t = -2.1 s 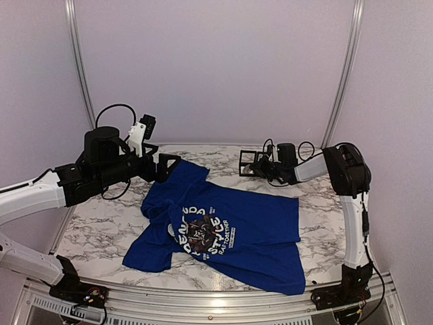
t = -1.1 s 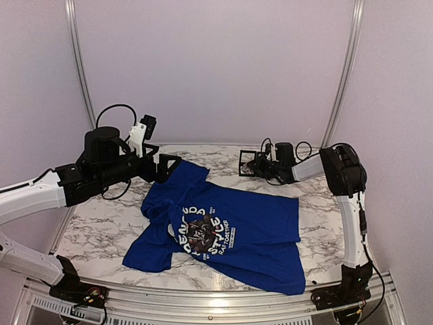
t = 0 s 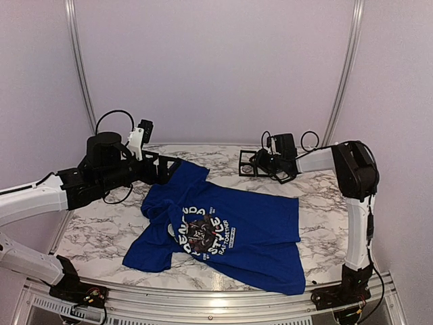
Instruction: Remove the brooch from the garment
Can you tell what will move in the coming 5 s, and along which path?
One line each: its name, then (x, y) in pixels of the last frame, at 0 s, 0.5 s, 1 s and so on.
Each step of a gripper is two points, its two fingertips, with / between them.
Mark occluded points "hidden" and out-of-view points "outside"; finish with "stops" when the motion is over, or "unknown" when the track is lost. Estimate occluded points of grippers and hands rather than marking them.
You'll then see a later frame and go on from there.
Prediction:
blue printed T-shirt: (218, 228) (218, 228) (218, 228) (218, 228) (218, 228) (218, 228) (218, 228) (219, 227) (220, 225) (222, 223) (224, 222)
round blue brooch with white back: (171, 230) (171, 230) (171, 230) (171, 230) (171, 230) (171, 230) (171, 230) (168, 221) (163, 208) (163, 197) (168, 190)
left gripper: (182, 160)/(160, 154) (171, 178)/(158, 172) (160, 201)/(152, 195) (157, 214)/(151, 209) (163, 223)/(157, 216) (169, 226)/(165, 222) (171, 228)/(169, 226) (168, 220)/(166, 218) (163, 209)/(162, 207) (163, 199)/(162, 197) (168, 193)/(167, 191)
right gripper: (250, 161)/(253, 156) (217, 175)/(222, 169) (187, 203)/(192, 196) (172, 217)/(176, 208) (179, 224)/(179, 216) (181, 226)/(179, 217) (181, 226)/(179, 217) (178, 221)/(178, 213) (175, 213)/(176, 208) (177, 198)/(179, 195) (179, 196)/(180, 194)

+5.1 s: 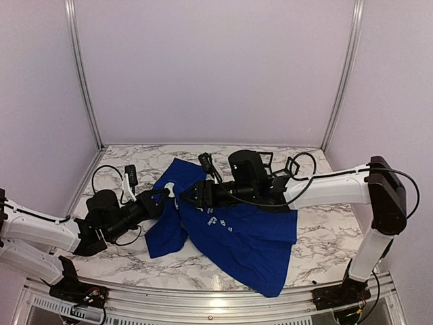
round blue brooch with white back: (169, 190) (174, 190) (177, 190) (179, 191) (179, 192) stops
left gripper: (169, 192)/(168, 190) (174, 192)/(172, 190) (176, 192)/(175, 190) (177, 194)/(176, 192) stops
right gripper: (179, 196)/(181, 194) (185, 188)/(186, 186) (183, 189)/(185, 187) (182, 191)/(183, 189) (182, 192)/(183, 189) (182, 192)/(183, 190) (182, 192)/(183, 190) (182, 193)/(183, 191) (182, 195)/(183, 192) stops

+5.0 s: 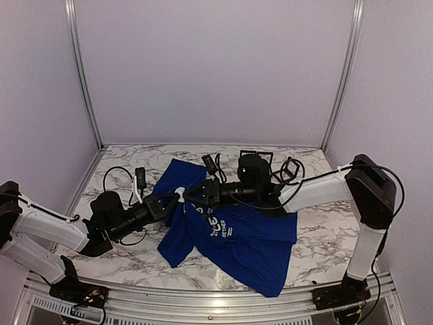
round blue brooch with white back: (181, 194) (177, 195) (176, 196) (176, 197) (176, 198) (174, 201) (173, 205) (173, 197) (180, 185) (187, 172) (191, 164)
left gripper: (179, 196)/(178, 194) (177, 197)/(175, 195) (176, 198)/(175, 196) (176, 198)/(174, 196) (175, 199)/(174, 197) (173, 202)/(172, 200) (172, 205)/(170, 203) (171, 198)/(169, 196) (178, 186)/(176, 184) (184, 173)/(183, 172) (188, 165)/(187, 164)
right gripper: (183, 196)/(185, 194) (183, 200)/(185, 197) (181, 203)/(183, 200) (181, 205)/(183, 202) (183, 206)/(184, 204) (181, 206)/(183, 203) (182, 205)/(183, 202) (181, 200)/(183, 198) (187, 186)/(189, 185) (193, 173)/(195, 171) (195, 167)/(196, 165)

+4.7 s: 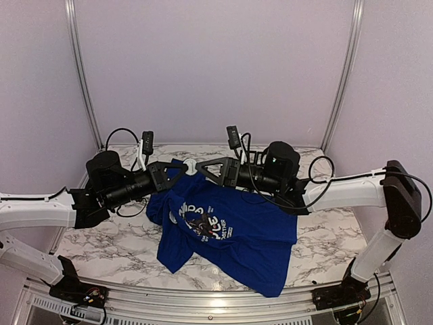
round blue brooch with white back: (190, 167) (192, 163) (194, 163) (194, 163) (194, 164) (194, 165) (194, 165) (193, 165) (192, 165) (188, 163) (184, 160)
right gripper: (196, 167)/(198, 165) (194, 167)/(196, 165) (194, 168)/(195, 166) (194, 167)/(195, 165) (194, 168)/(195, 166) (194, 169)/(195, 167) (194, 169)/(195, 167) (193, 168)/(194, 166) (191, 167)/(193, 165) (196, 161)/(197, 158) (200, 154)/(202, 151)

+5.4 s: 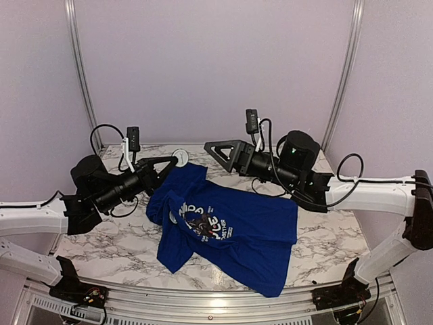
round blue brooch with white back: (180, 158) (187, 144) (190, 138) (186, 140) (191, 152) (194, 153) (194, 151) (194, 148) (197, 152) (212, 156) (237, 162)
left gripper: (177, 160)/(176, 158) (183, 147)/(181, 145) (187, 141)/(185, 140) (184, 144)/(182, 142) (190, 157)/(188, 155) (194, 158)/(191, 156) (195, 160)/(191, 153) (196, 165)/(191, 149) (193, 169)/(178, 139) (193, 168)/(169, 140) (183, 156)/(156, 142)
right gripper: (204, 148)/(206, 144) (218, 138)/(220, 133) (217, 137)/(219, 133) (203, 140)/(205, 137) (199, 146)/(201, 144) (198, 150)/(199, 148) (199, 148)/(199, 146) (199, 147)/(200, 145) (202, 149)/(203, 147) (217, 155)/(217, 153) (241, 161)/(242, 159)

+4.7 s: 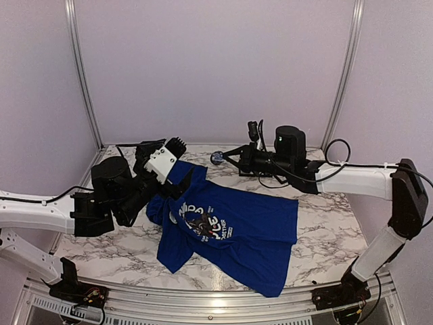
round blue brooch with white back: (217, 158) (247, 164) (259, 166) (263, 161) (263, 165) (262, 167) (263, 167) (265, 168) (265, 169) hidden hidden
left gripper: (194, 168)/(166, 140) (177, 150)/(152, 143) (180, 150)/(156, 146) (181, 150)/(158, 146) (181, 149)/(158, 145) (182, 148)/(159, 144) (183, 148)/(160, 144) (184, 149)/(161, 145) (183, 151)/(161, 147) (175, 164)/(156, 159) (164, 188)/(147, 179)
right gripper: (222, 156)/(223, 154) (251, 164)/(252, 162) (262, 165)/(263, 163) (265, 161)/(266, 159) (265, 165)/(266, 163) (265, 166)/(266, 164) (266, 166)/(267, 163) (268, 167)/(269, 162) (267, 165)/(270, 159) (246, 166)/(253, 160) (205, 184)/(213, 177)

